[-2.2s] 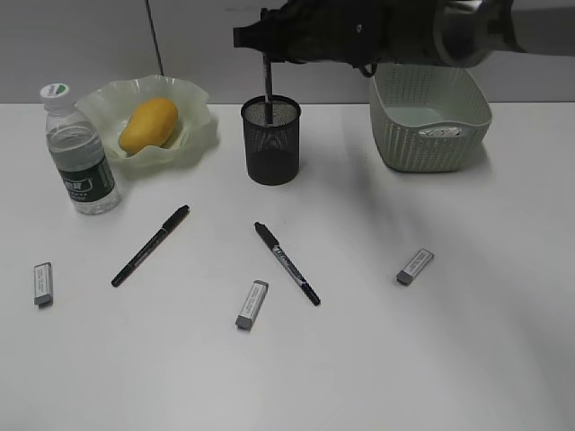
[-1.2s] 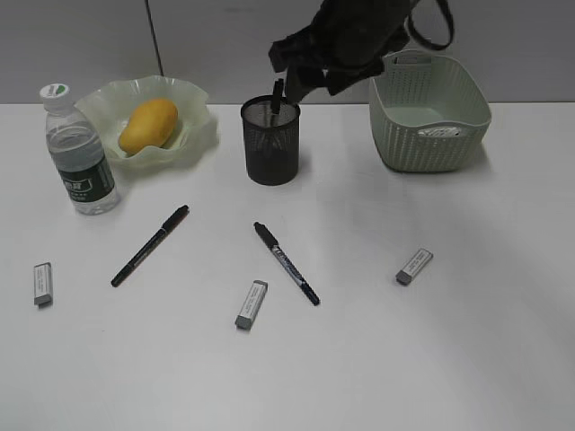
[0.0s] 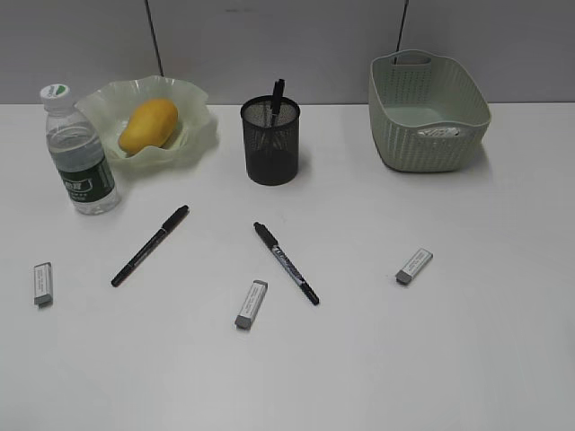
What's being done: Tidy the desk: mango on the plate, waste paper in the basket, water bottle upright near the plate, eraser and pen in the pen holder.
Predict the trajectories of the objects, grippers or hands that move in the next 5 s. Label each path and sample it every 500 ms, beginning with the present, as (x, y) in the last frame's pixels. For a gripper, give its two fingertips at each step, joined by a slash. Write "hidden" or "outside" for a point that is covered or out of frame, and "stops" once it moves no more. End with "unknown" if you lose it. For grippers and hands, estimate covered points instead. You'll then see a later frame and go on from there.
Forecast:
black marker pen: (150, 246) (150, 246) (150, 246) (150, 246) (150, 246) (150, 246) (150, 246) (150, 246) (146, 246) (153, 219) (206, 95)
robot's left gripper: outside outside outside outside (91, 142)/(128, 150) (137, 163)/(167, 175) (154, 207)/(181, 218) (159, 217)/(182, 227) (162, 220)/(171, 224) (164, 206)/(172, 209) (218, 57)/(227, 58)

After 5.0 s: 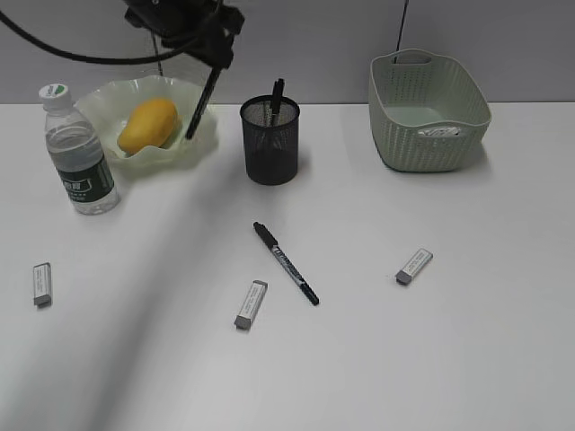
black marker pen: (206, 95) (251, 49) (264, 86) (275, 118) (279, 132) stops
robot's left gripper: (218, 57)/(227, 58) (250, 1)/outside (263, 54)/(271, 52) (259, 64)/(279, 61) (240, 53)/(269, 53) (184, 58)/(217, 63) (36, 88)/(76, 96) outside outside stops

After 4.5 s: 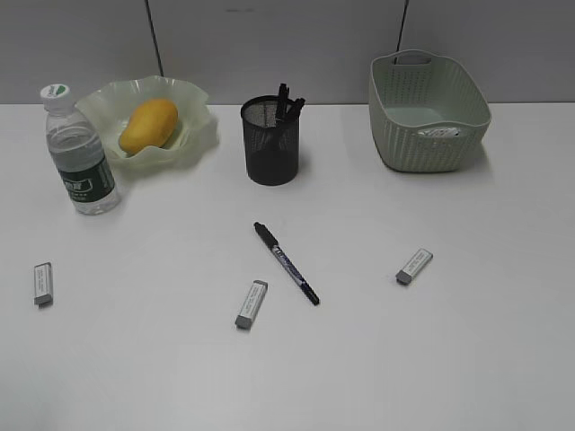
black marker pen with white lettering: (287, 263) (287, 263) (287, 263) (287, 263) (287, 263) (287, 263) (287, 263) (287, 263) (287, 257) (277, 199) (269, 156)
robot's right gripper: outside outside (528, 170)/(572, 159) (346, 169)/(377, 151) (269, 197)/(299, 181) (257, 236)/(285, 220) (253, 243)/(277, 230) (257, 240)/(273, 231) (261, 240)/(270, 235) (239, 157)/(249, 152) (214, 3)/outside

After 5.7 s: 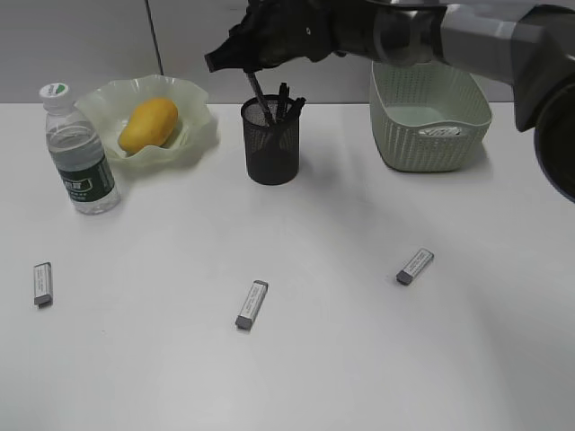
black marker pen with white lettering: (258, 92) (257, 103) (257, 113) stops
robot's left gripper: outside outside outside outside outside outside outside outside outside outside/(13, 265) (7, 256)/(54, 243)
robot's right gripper: (238, 53)/(248, 49) (239, 77)/(259, 69) (261, 58)/(292, 45) (380, 17)/(418, 4) (536, 38)/outside outside outside stops

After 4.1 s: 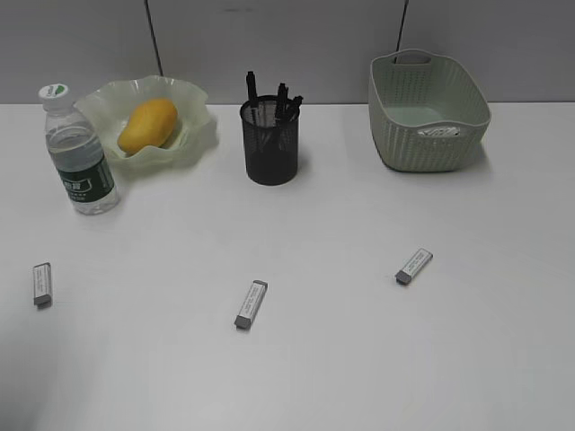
grey eraser with white sleeve: (42, 284) (42, 284) (42, 284) (36, 285) (31, 287) (25, 289) (19, 296) (15, 300) stops
robot's left gripper: outside outside/(28, 249) (5, 267)/(52, 254) (17, 278)/(59, 266) (21, 286)/(48, 279) (17, 292)/(35, 288) outside/(2, 243) outside/(15, 254) outside/(33, 279) (3, 291)/(31, 289) (8, 295)/(22, 294)

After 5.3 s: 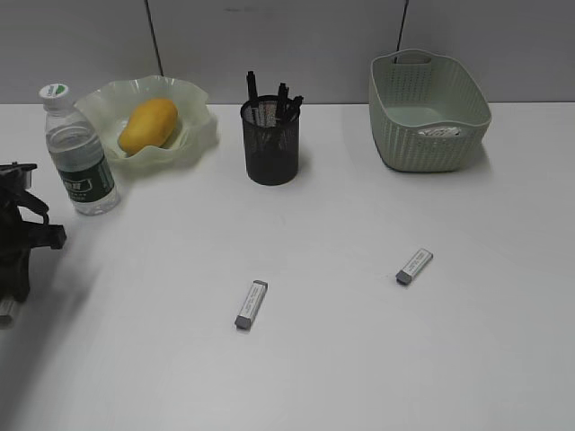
grey eraser with white sleeve: (11, 304) (5, 166) (27, 65) (138, 80) (249, 96) (263, 123) (267, 157) stops
robot's left gripper: (3, 295)/(18, 294) outside (16, 17)/(30, 15) (197, 38)/(209, 35) (252, 79)/(263, 76) (250, 95)/(270, 90) (232, 71)/(259, 67) (147, 125)/(179, 132) (58, 125)/(94, 130) outside outside

